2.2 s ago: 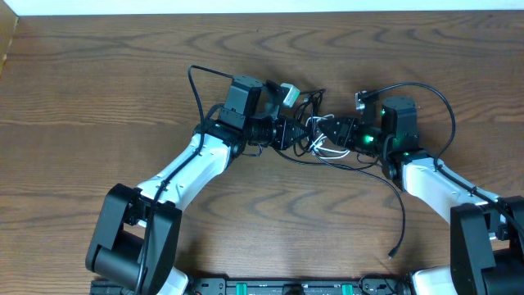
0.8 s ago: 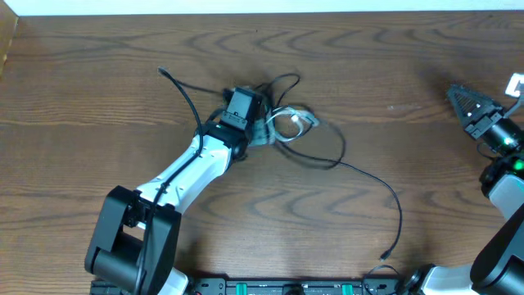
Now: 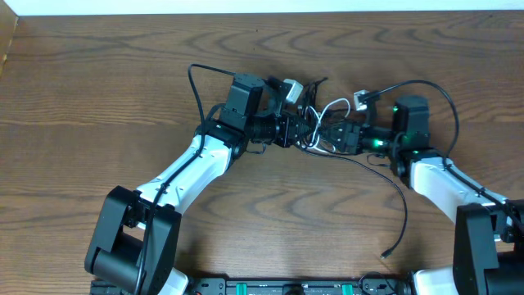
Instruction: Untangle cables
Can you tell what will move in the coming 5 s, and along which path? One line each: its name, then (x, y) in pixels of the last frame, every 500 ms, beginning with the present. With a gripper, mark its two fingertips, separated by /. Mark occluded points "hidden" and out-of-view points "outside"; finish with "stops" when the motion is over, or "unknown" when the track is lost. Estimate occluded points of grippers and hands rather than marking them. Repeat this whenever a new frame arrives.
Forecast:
white cable: (327, 125) (340, 128) (292, 121) (299, 116) (307, 110) (312, 110) (314, 112) (308, 117) (336, 108) (325, 112) (315, 116)
shorter black cable: (321, 125) (329, 127) (315, 142) (316, 118) (318, 94) (320, 95) (320, 95) (316, 95) (320, 95) stops
robot's left gripper: (314, 127)/(315, 128) (317, 133)/(318, 133) (256, 141)/(257, 141) (305, 120)/(306, 121) (285, 90)/(285, 88) (291, 95)/(291, 94) (297, 100)/(297, 98) (298, 101)/(298, 99) stops
robot's right gripper: (318, 130)/(326, 129) (323, 125)/(323, 125) (408, 109)/(408, 109) (379, 117)/(380, 117) (339, 145)/(342, 146) (310, 135)/(322, 130) (324, 115)/(339, 113) (321, 119)/(338, 116) (388, 101)/(421, 105) (335, 149)/(344, 144) (316, 131)/(333, 122)

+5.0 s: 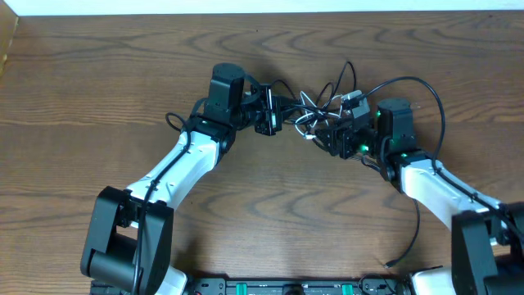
white cable: (315, 116) (315, 116) (304, 116) (264, 103) (286, 111) (291, 114) (291, 115) (291, 125) (291, 127) (267, 102) (276, 106)
long black cable: (347, 156) (346, 156) (339, 154) (319, 147) (319, 147) (321, 147) (322, 147) (321, 149) (319, 148) (313, 146) (315, 144)
shorter black cable: (320, 98) (320, 97) (311, 95) (281, 91) (284, 93) (289, 97) (291, 98) (291, 100) (289, 100) (284, 95) (291, 94)
robot's left gripper: (300, 103)/(300, 101) (301, 103)/(301, 102) (281, 91)/(280, 90) (214, 69)/(213, 68) (260, 84)/(260, 82) (272, 91)/(272, 89) (274, 92)/(273, 91) (274, 92)/(273, 91) (264, 89)/(263, 87) (255, 85)/(255, 84) (270, 87)/(270, 87)
robot's right gripper: (316, 131)/(333, 122) (312, 131)/(322, 125) (321, 138)/(321, 138) (372, 145)/(372, 145) (324, 147)/(331, 137) (303, 137)/(312, 124) (298, 131)/(307, 121) (305, 130)/(305, 130) (339, 162)/(339, 162) (364, 138)/(370, 137) (332, 125)/(339, 123)

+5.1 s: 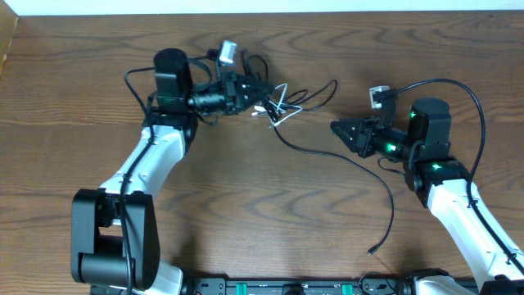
white cable: (278, 107) (298, 115) (314, 121) (343, 110) (352, 117) (287, 111) (271, 106) (296, 120) (311, 129) (316, 124) (279, 108)
long black cable: (315, 144) (328, 149) (337, 154) (341, 153) (342, 151) (321, 148) (312, 142) (327, 153) (337, 160) (335, 160) (320, 150)
shorter black cable: (292, 94) (307, 103) (316, 111) (326, 117) (332, 125) (293, 131) (296, 111) (307, 115) (314, 117) (317, 123) (305, 120)
robot's left gripper: (274, 90)/(274, 89) (305, 116)/(305, 116) (318, 132)/(317, 133) (313, 121)/(313, 122) (276, 118)/(277, 118) (233, 123)/(235, 123) (260, 118)/(261, 118) (304, 132)/(305, 133) (305, 133)/(305, 134) (304, 133)/(304, 133) (249, 125)/(250, 124)
robot's right gripper: (332, 125)/(338, 123) (320, 122)/(329, 120) (311, 114)/(314, 113) (383, 96)/(383, 96) (427, 102)/(427, 102) (452, 108)/(452, 108) (430, 110)/(443, 113) (345, 128)/(352, 126) (311, 141)/(318, 141) (309, 129)/(309, 129) (400, 100)/(400, 100)

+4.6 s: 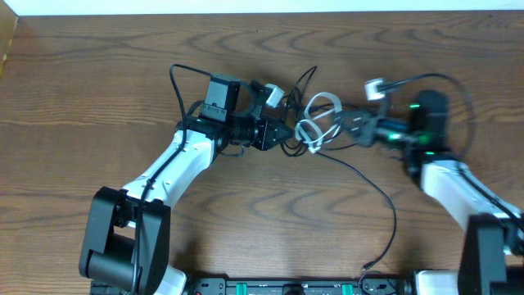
white cable: (318, 123) (265, 102) (305, 107) (306, 108) (302, 113) (298, 108) (305, 96) (296, 101) (281, 107) (291, 111) (283, 106)
long black cable: (335, 160) (314, 147) (331, 150) (336, 155) (337, 158) (335, 155) (336, 151) (328, 146) (316, 137) stops
shorter black cable: (318, 125) (300, 119) (322, 105) (321, 95) (317, 95) (314, 91) (318, 84) (307, 82) (290, 79) (285, 78) (288, 82)
robot's left gripper: (293, 133)/(294, 133) (239, 125)/(240, 124) (292, 100)/(293, 99) (288, 96)/(288, 94) (283, 95)/(283, 93) (288, 91)/(287, 89) (289, 83)/(289, 82) (290, 84)/(290, 83) (249, 58)/(248, 56) (250, 61)/(250, 60) (259, 72)/(259, 71)
robot's right gripper: (332, 116)/(332, 116) (408, 100)/(408, 100) (351, 138)/(357, 137) (321, 144)/(333, 146) (331, 147)/(342, 151) (318, 144)/(327, 156) (321, 118)/(325, 137) (301, 114)/(300, 127) (306, 143)/(306, 143) (352, 126)/(352, 126) (353, 132)/(368, 138)

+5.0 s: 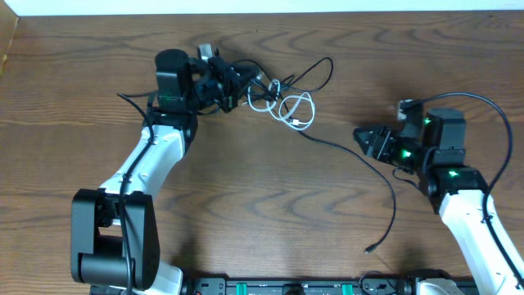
white cable: (283, 106) (294, 120) (292, 113) (300, 116) (298, 120) (297, 120) (304, 121) (307, 124) (304, 116) (300, 112) (294, 111)
long black cable: (315, 138) (327, 151) (323, 142) (331, 149) stops
shorter black cable: (288, 82) (300, 98) (296, 94) (312, 111) (311, 113) (310, 113) (313, 117) (316, 122) (314, 124) stops
robot's left gripper: (259, 72)/(259, 71) (281, 95)/(281, 93) (283, 92)/(283, 92) (298, 121)/(299, 122) (299, 123)/(299, 124) (299, 124)/(299, 124) (291, 129)/(292, 130) (282, 128)/(283, 129) (286, 128)/(287, 128) (276, 133)/(277, 133) (275, 133)/(277, 133)
robot's right gripper: (353, 132)/(368, 138) (303, 136)/(317, 139) (316, 132)/(332, 133) (315, 120)/(330, 124) (301, 117)/(314, 120) (300, 119)/(300, 119) (372, 82)/(372, 82) (396, 100)/(402, 101) (313, 124)/(328, 124) (297, 119)/(317, 117) (276, 111)/(299, 109)

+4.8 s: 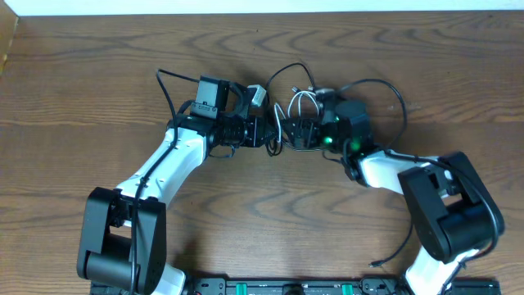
white cable: (296, 111) (292, 111) (292, 111) (291, 111) (289, 109) (289, 108) (288, 108) (323, 97) (420, 101) (475, 108) (519, 127)
long black cable: (328, 148) (328, 148) (327, 147) (325, 147) (325, 147) (325, 148) (324, 149) (322, 149) (317, 148) stops
shorter black cable: (311, 125) (310, 125) (309, 123) (307, 122) (307, 122) (307, 123) (307, 124) (307, 123) (302, 122) stops
robot's left gripper: (276, 133)/(277, 133) (274, 133)/(275, 133) (272, 131)/(273, 131) (270, 123)/(271, 122) (267, 121)/(268, 120) (269, 116)/(269, 115) (269, 115)/(269, 114) (264, 132)/(265, 131) (236, 136)/(238, 135) stops
robot's right gripper: (281, 120)/(303, 117) (274, 118)/(298, 115) (282, 122)/(304, 119) (271, 131)/(295, 123) (279, 128)/(301, 120) (274, 138)/(293, 124) (283, 131)/(289, 128) (339, 92)/(339, 92) (467, 67)/(467, 67) (493, 79)/(493, 79) outside

